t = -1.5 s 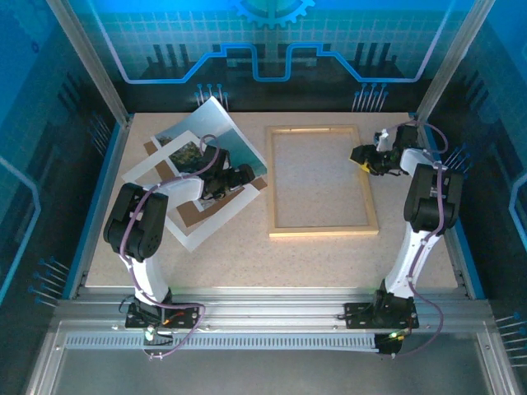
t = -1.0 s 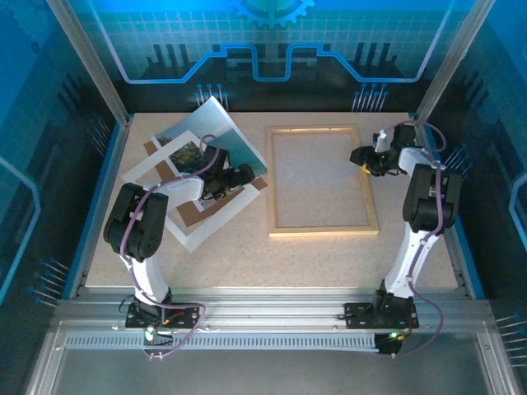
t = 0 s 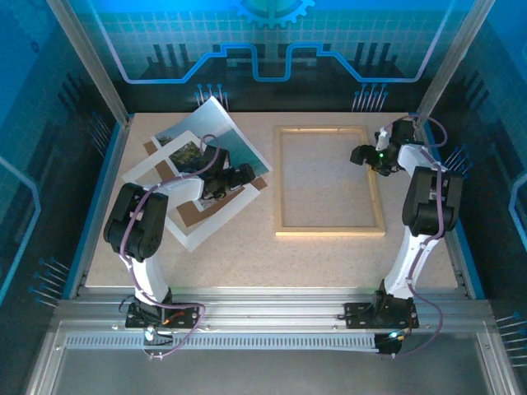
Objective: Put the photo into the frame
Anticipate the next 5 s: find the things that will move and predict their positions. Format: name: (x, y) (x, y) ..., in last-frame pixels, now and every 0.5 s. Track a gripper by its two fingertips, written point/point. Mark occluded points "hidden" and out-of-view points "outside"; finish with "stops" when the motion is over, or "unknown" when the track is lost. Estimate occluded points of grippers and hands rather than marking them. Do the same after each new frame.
robot's left gripper: (229, 188)/(250, 177) (230, 189)/(251, 178) (233, 189)/(255, 179) (204, 192)/(225, 179) (193, 205)/(213, 190) (191, 212)/(211, 196) (195, 225)/(215, 208) stops
robot's right gripper: (352, 160)/(369, 168) (359, 161)/(378, 167) (358, 166)/(384, 173) (294, 159)/(319, 159) (253, 168)/(270, 167) (241, 184)/(254, 182) (243, 189)/(255, 187) (242, 190)/(256, 187) (240, 194)/(253, 192) (236, 189)/(249, 187) (246, 195)/(259, 194)

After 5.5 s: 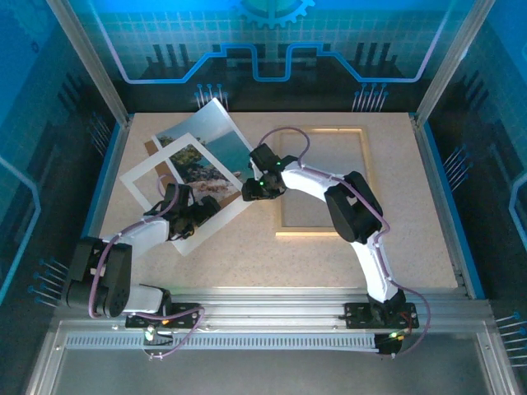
white mat border: (188, 191) (182, 193) (176, 196) (176, 196) (195, 184) (226, 188) (238, 190) (238, 189) (239, 188) (245, 188) (267, 181)
robot's left gripper: (196, 226)/(216, 209) (196, 226)/(216, 209) (196, 226)/(216, 209) (196, 226)/(216, 209) (191, 204)/(212, 189) (198, 204)/(219, 190) (210, 213)/(231, 199) (209, 213)/(231, 199) (210, 211)/(231, 197) (207, 212)/(229, 199) (213, 194)/(234, 181)
robot's right gripper: (246, 198)/(258, 197) (242, 199)/(253, 199) (236, 197)/(246, 197) (241, 197)/(243, 197) (257, 190)/(257, 190) (299, 191)/(300, 191) (301, 199)/(315, 203) (284, 178)/(298, 179) (277, 185)/(286, 186) (285, 185)/(286, 185) (310, 184)/(310, 184)

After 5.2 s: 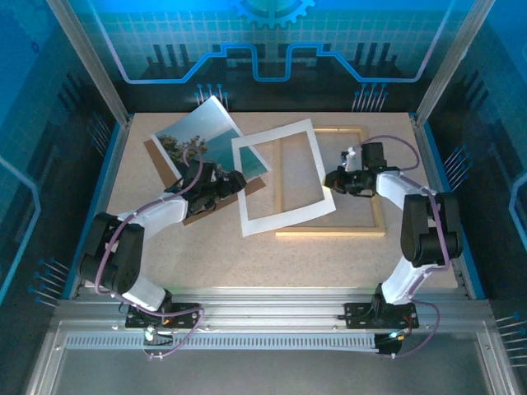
white mat border: (280, 176) (302, 174) (314, 175) (318, 175) (323, 174) (322, 172) (329, 168) (329, 167) (328, 169) (328, 174) (325, 173)
robot's left gripper: (220, 195)/(241, 183) (227, 193)/(248, 181) (231, 190)/(252, 179) (230, 193)/(252, 182) (230, 195)/(251, 185) (228, 198)/(250, 187) (228, 198)/(250, 187) (229, 196)/(250, 186) stops
robot's right gripper: (323, 183)/(323, 184) (346, 183)/(347, 184) (359, 186)/(359, 187) (363, 188)/(364, 188) (368, 186)/(368, 186) (365, 181)/(366, 182) (370, 181)/(370, 182) (370, 175)/(371, 175) (369, 179)/(369, 179) (367, 183)/(367, 183) (363, 179)/(363, 179)

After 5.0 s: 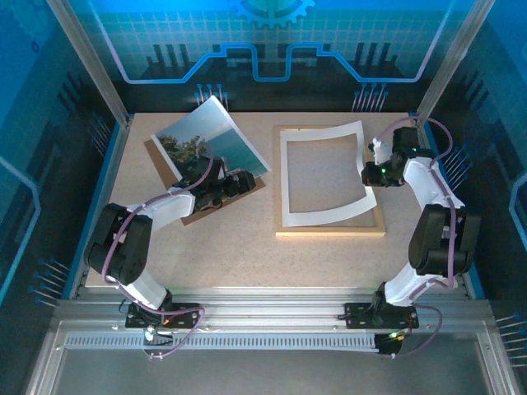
robot's left gripper: (230, 194)/(252, 184) (230, 194)/(252, 184) (230, 194)/(252, 184) (220, 196)/(241, 185) (203, 193)/(223, 179) (205, 194)/(224, 180) (206, 195)/(225, 181) (207, 197)/(226, 183) (207, 197)/(226, 183) (206, 195)/(225, 181) (204, 203)/(223, 189)
robot's right gripper: (363, 179)/(363, 179) (359, 179)/(362, 179) (358, 185)/(379, 188) (348, 178)/(377, 182) (287, 153)/(314, 152) (297, 140)/(319, 141) (302, 129)/(323, 133) (302, 135)/(323, 139) (303, 142)/(324, 146) (297, 124)/(319, 127) (255, 149)/(274, 148)

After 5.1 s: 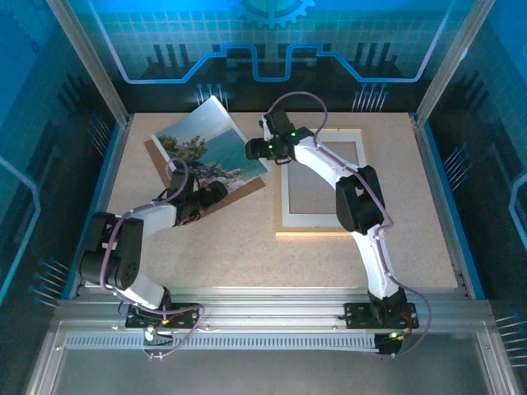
seaside photo: (208, 154) (208, 158) (207, 160) (207, 162) (206, 166) (205, 170) (207, 170) (209, 170) (207, 169) stops
robot's left gripper: (203, 207)/(223, 193) (195, 217)/(215, 202) (189, 200)/(210, 186) (203, 194)/(221, 179) (197, 211)/(216, 196) (195, 213)/(215, 199) (195, 213)/(215, 199) (195, 213)/(215, 199) (195, 213)/(215, 199) (194, 214)/(214, 199) (199, 201)/(224, 194)
robot's right gripper: (249, 153)/(268, 153) (246, 160)/(265, 159) (244, 170)/(263, 168) (248, 171)/(267, 168) (246, 173)/(265, 169) (237, 183)/(256, 179) (238, 181)/(256, 179) (237, 182)/(255, 182) (228, 173)/(243, 176) (231, 170)/(242, 172) (244, 171)/(244, 172)

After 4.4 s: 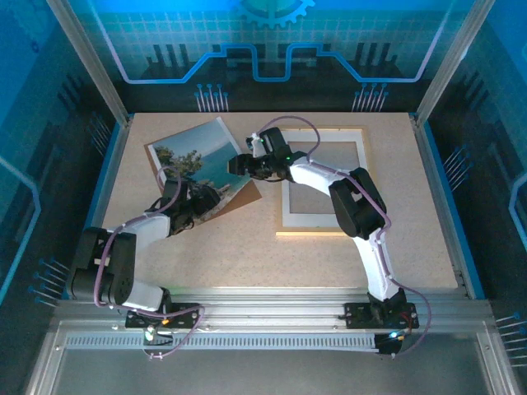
seaside photo: (203, 169) (203, 169) (214, 167) (219, 167) (221, 167) (229, 168) (259, 137) (276, 135) (274, 159) (266, 161) (263, 163)
robot's left gripper: (194, 214)/(214, 199) (193, 208)/(216, 197) (227, 196)/(253, 205) (239, 186)/(260, 198) (247, 189)/(254, 194) (254, 193)/(254, 193) (268, 152)/(269, 152) (255, 147)/(255, 147) (245, 179)/(245, 178) (240, 185)/(240, 185) (240, 186)/(240, 186)
robot's right gripper: (228, 170)/(241, 173) (242, 172)/(243, 172) (256, 168)/(257, 168) (259, 167)/(260, 168) (259, 167)/(260, 167) (259, 165)/(264, 168) (309, 129)/(324, 138) (311, 159)/(326, 169) (299, 179)/(315, 190) (294, 182)/(309, 194) (289, 177)/(300, 189)

